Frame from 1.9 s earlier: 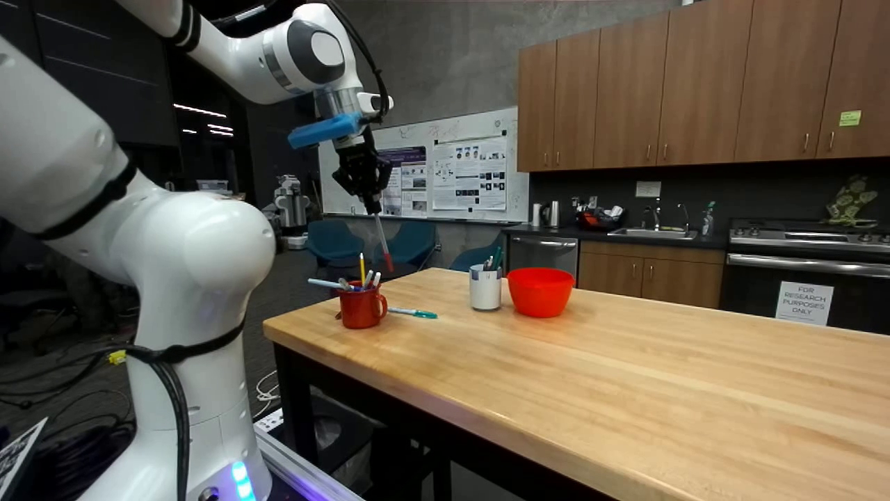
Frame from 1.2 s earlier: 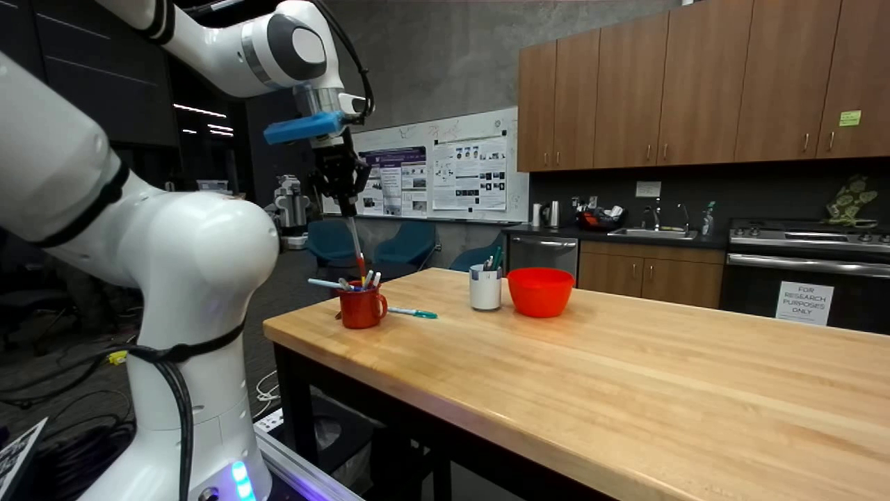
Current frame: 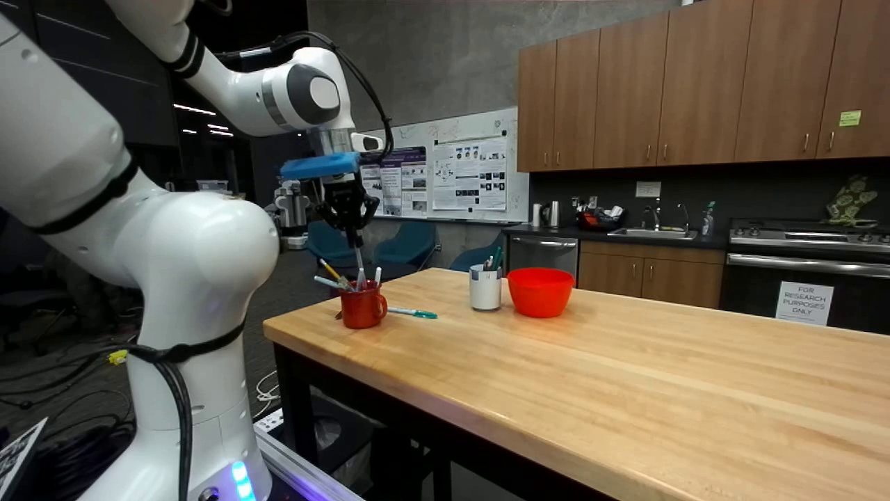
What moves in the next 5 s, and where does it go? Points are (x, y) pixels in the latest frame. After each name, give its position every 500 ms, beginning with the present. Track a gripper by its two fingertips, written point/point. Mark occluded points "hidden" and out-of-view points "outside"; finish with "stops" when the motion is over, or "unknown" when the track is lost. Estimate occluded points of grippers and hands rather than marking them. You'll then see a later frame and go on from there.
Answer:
gripper: (359, 248)/(355, 248) (361, 263)/(356, 264) (369, 263)/(347, 264) (381, 247)/(343, 252) (406, 242)/(372, 246) (423, 257)/(398, 257) (410, 272)/(396, 268) (410, 286)/(407, 279) (415, 302)/(419, 291) (427, 310)/(432, 297) (432, 318)/(438, 305)

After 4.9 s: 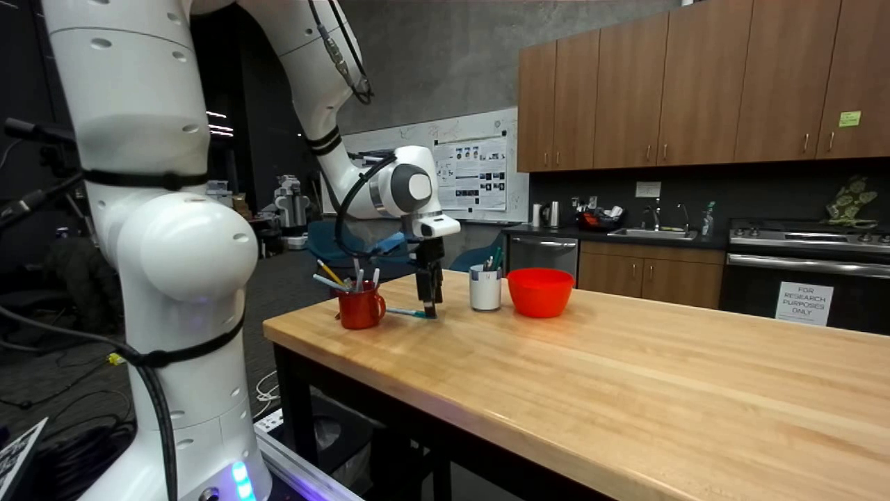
green-capped marker: (412, 313) (412, 313) (413, 310) (413, 293) (412, 269) (409, 249) (400, 246) (392, 244) (392, 250) (401, 296) (411, 302)
gripper: (431, 317)/(437, 303) (436, 319)/(439, 311) (439, 314)/(440, 312) (450, 290)/(450, 288) (448, 255)/(448, 253) (437, 224)/(436, 224) (425, 221)/(422, 221) (411, 215)/(408, 215) (408, 212)/(405, 212) (406, 219)/(403, 220) (407, 233)/(399, 234)

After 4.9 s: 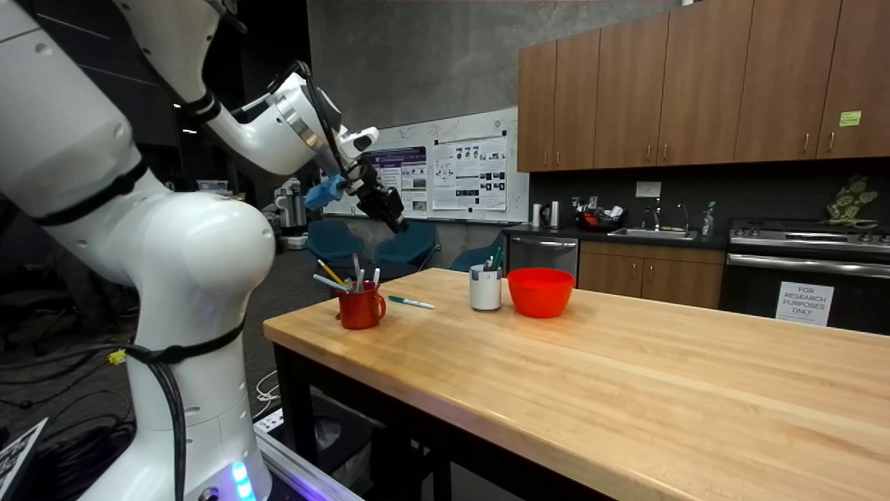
green-capped marker: (410, 302) (416, 301) (416, 301) (416, 301) (416, 301) (416, 301) (416, 301) (416, 301) (416, 301) (416, 295) (413, 278)
gripper: (407, 230)/(400, 231) (412, 243)/(389, 245) (412, 240)/(378, 246) (410, 239)/(375, 250) (415, 247)/(384, 261) (414, 263)/(388, 277) (420, 277)/(397, 290) (420, 284)/(397, 297) (414, 291)/(396, 301) (406, 293)/(402, 295) (401, 270)/(397, 272)

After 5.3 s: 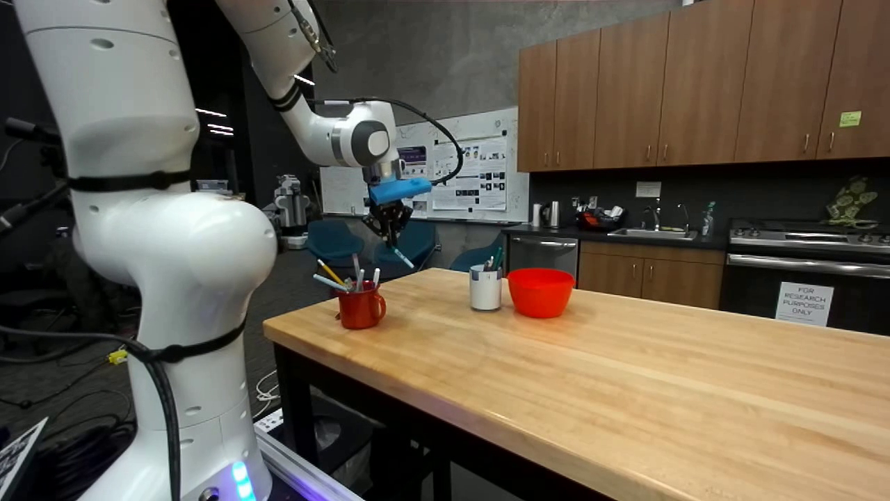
green-capped marker: (400, 256) (385, 231) (381, 239) (369, 255) (354, 267) (343, 273) (343, 270) (347, 274) (353, 282) (353, 285) (355, 289)
gripper: (393, 246)/(389, 247) (386, 222)/(381, 222) (386, 230)/(381, 229) (375, 240)/(370, 239) (359, 248)/(354, 247) (344, 254)/(339, 253) (341, 250)/(337, 248) (348, 248)/(343, 247) (354, 259)/(350, 257) (356, 267)/(352, 266) (369, 265)/(353, 259)

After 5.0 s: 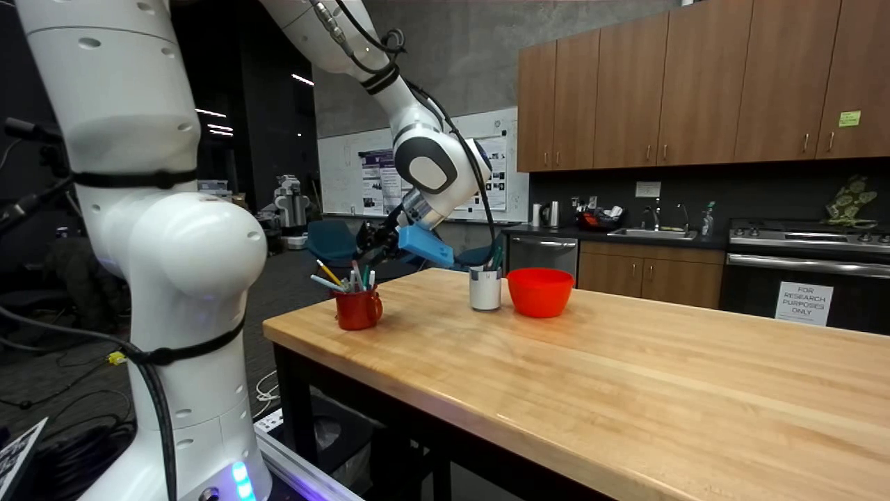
gripper: (369, 265)/(353, 259) (406, 242)/(373, 237) (437, 220)/(402, 219) (464, 216)/(429, 219) (494, 227)/(461, 230) (486, 232)/(461, 234) (478, 247)/(466, 239) (493, 244)/(481, 231) (495, 253)/(483, 240) (499, 258)/(491, 249) (495, 253)/(494, 252)

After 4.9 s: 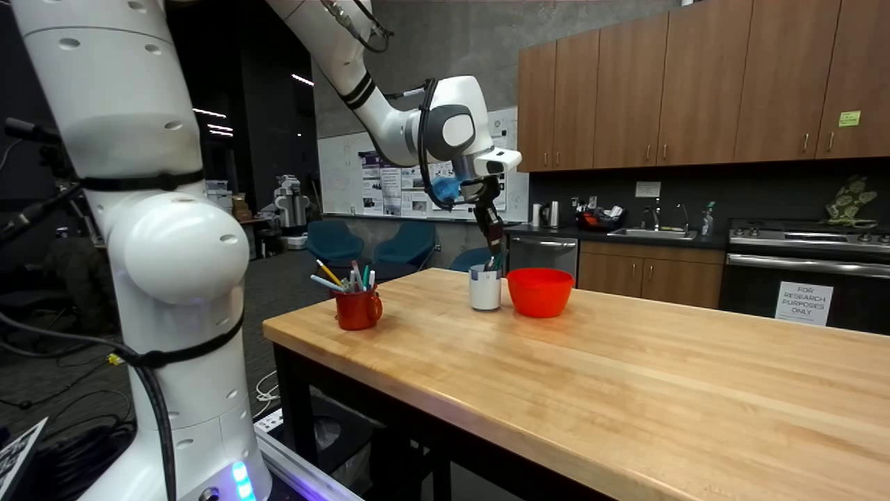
teal pen: (491, 274) (490, 270) (490, 266) (489, 264) (489, 264) (489, 264) (490, 265) (491, 269) (489, 271) (487, 261) (484, 250)
gripper: (496, 254)/(494, 253) (486, 242)/(485, 241) (470, 219)/(469, 219) (460, 206)/(457, 205) (490, 230)/(475, 226) (506, 251)/(487, 240) (506, 261)/(488, 249) (506, 263)/(497, 256) (502, 257)/(500, 256) (499, 250)/(497, 248) (492, 228)/(490, 228)

